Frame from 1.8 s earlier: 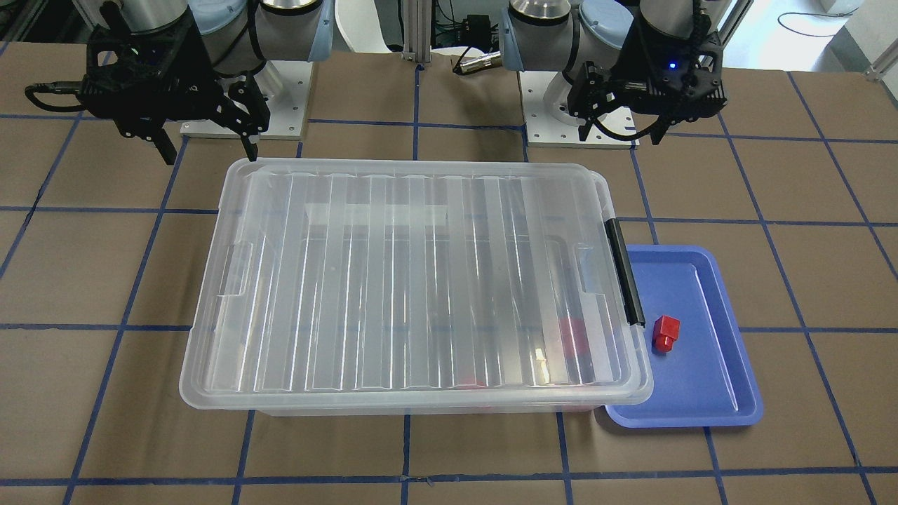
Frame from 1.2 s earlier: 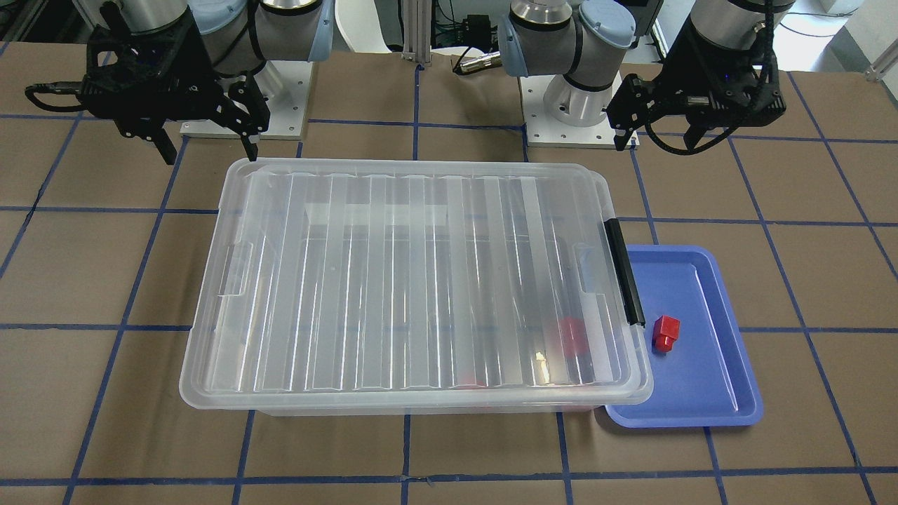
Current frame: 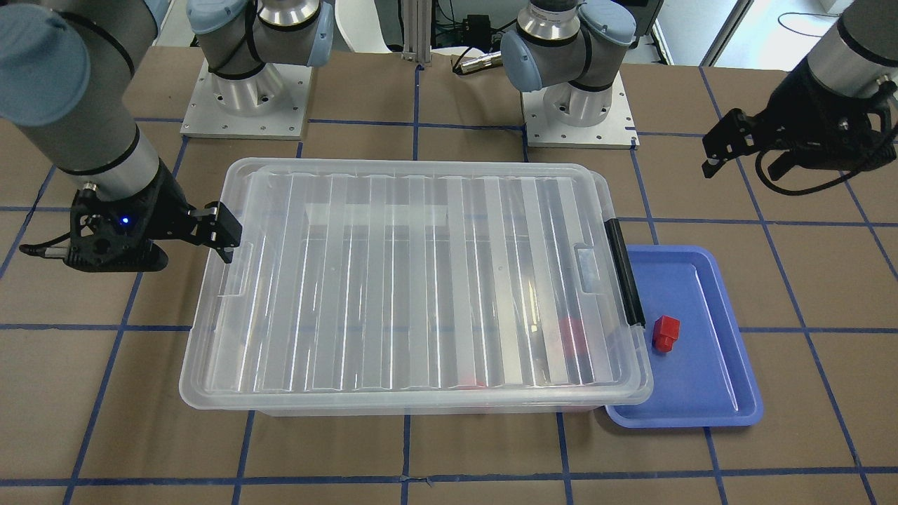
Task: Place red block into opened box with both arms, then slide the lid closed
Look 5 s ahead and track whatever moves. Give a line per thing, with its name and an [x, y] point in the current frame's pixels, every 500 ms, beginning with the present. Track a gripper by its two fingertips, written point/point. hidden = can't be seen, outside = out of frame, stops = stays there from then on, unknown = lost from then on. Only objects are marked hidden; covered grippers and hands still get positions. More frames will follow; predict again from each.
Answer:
red block: [666, 332] [666, 332] [666, 332] [666, 332] [666, 332] [666, 332] [666, 333] [665, 334] [688, 323] [715, 311] [708, 291]
clear ribbed plastic lid: [415, 285] [408, 286] [401, 287] [393, 288] [382, 288] [370, 289] [350, 288] [330, 286] [313, 285] [295, 283] [277, 281]
robot's left gripper: [771, 183]/[711, 181] [776, 251]/[720, 247] [754, 296]/[703, 289] [731, 316]/[683, 307] [720, 327]/[673, 316] [700, 337]/[654, 324] [684, 342]/[646, 330] [678, 342]/[644, 332] [675, 337]/[658, 332] [707, 324]/[688, 318] [757, 278]/[733, 272]
robot's right gripper: [229, 261]/[162, 262] [233, 284]/[169, 286] [227, 294]/[163, 296] [208, 295]/[144, 296] [192, 296]/[127, 296] [178, 296]/[112, 296] [158, 295]/[91, 295] [139, 294]/[72, 294] [119, 294]/[51, 291] [99, 291]/[32, 286] [79, 287]/[13, 279]

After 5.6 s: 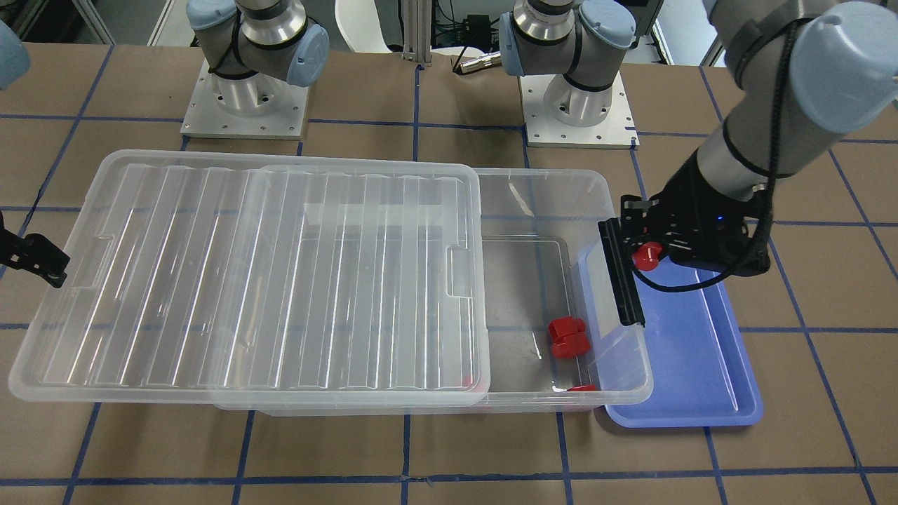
red block: [647, 255] [598, 259] [567, 271] [547, 287] [536, 296] [530, 300] stops
robot's left gripper: [653, 255]/[629, 251] [598, 258]/[575, 254] [572, 268]/[551, 265] [550, 285]/[531, 281] [541, 297]/[523, 294] [537, 301]/[519, 298] [534, 300]/[517, 297] [533, 303]/[516, 300] [537, 302]/[511, 298] [558, 299]/[509, 294] [587, 276]/[532, 271]
robot's right gripper: [58, 281]/outside [54, 280]/outside [44, 278]/outside [18, 239]/outside [67, 183]/outside [205, 179]/[127, 175] [227, 181]/[151, 177] stops

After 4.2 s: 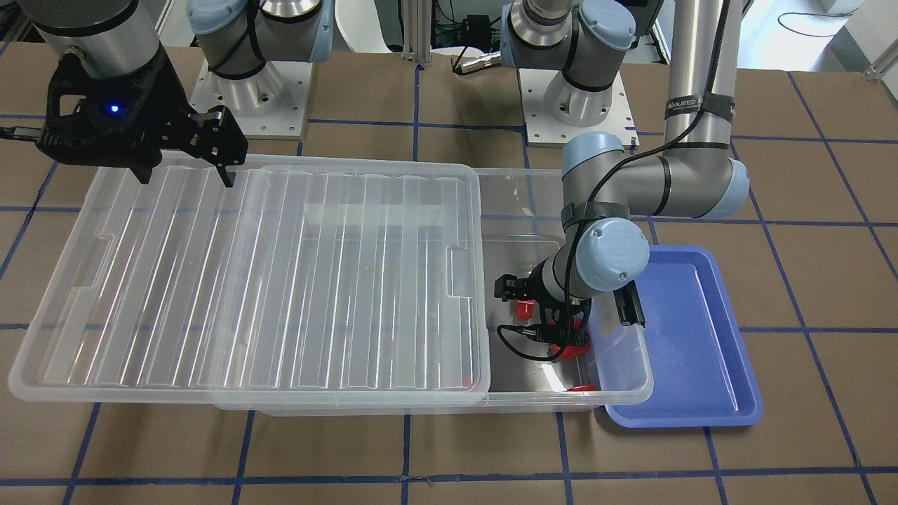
clear ribbed plastic lid: [254, 279] [254, 279] [254, 279] [254, 279] [254, 279] [254, 279] [254, 279] [256, 279] [265, 280] [291, 281] [332, 283]
robot's left gripper: [548, 300]/[505, 296] [572, 292]/[521, 288] [606, 244]/[546, 238] [632, 172]/[565, 165] [628, 162]/[564, 156] [649, 159]/[583, 156] stops
robot's right gripper: [229, 182]/[152, 178] [228, 182]/[152, 178] [214, 184]/[137, 181] [113, 189]/[32, 185] [25, 205]/outside [32, 243]/outside [58, 247]/outside [67, 247]/[3, 252] [75, 247]/[13, 252] [96, 253]/[35, 257] [135, 262]/[74, 262]

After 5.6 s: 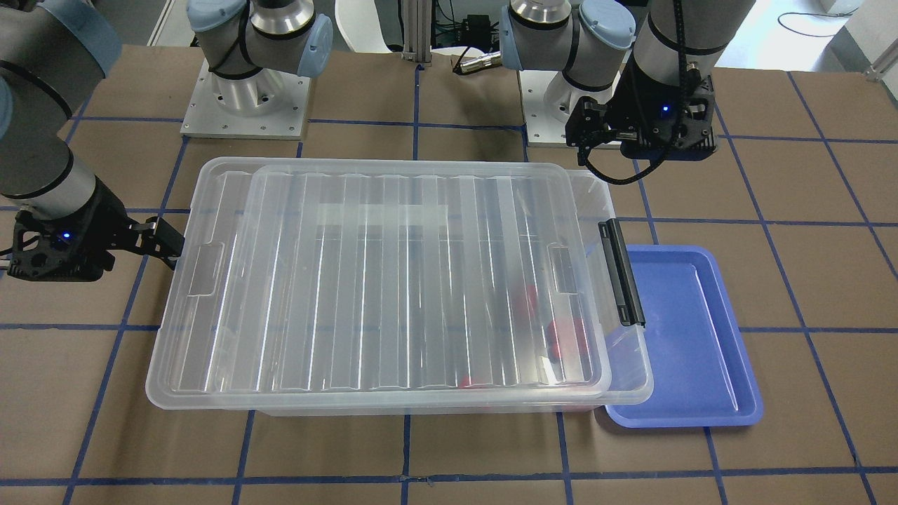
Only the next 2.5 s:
clear ribbed plastic lid: [379, 283] [397, 283] [414, 283] stops
robot's right gripper: [176, 264]/[115, 264] [197, 263]/[136, 264] [203, 262]/[142, 264] [185, 258]/[119, 260] [165, 176]/[90, 177] [247, 150]/[173, 149]

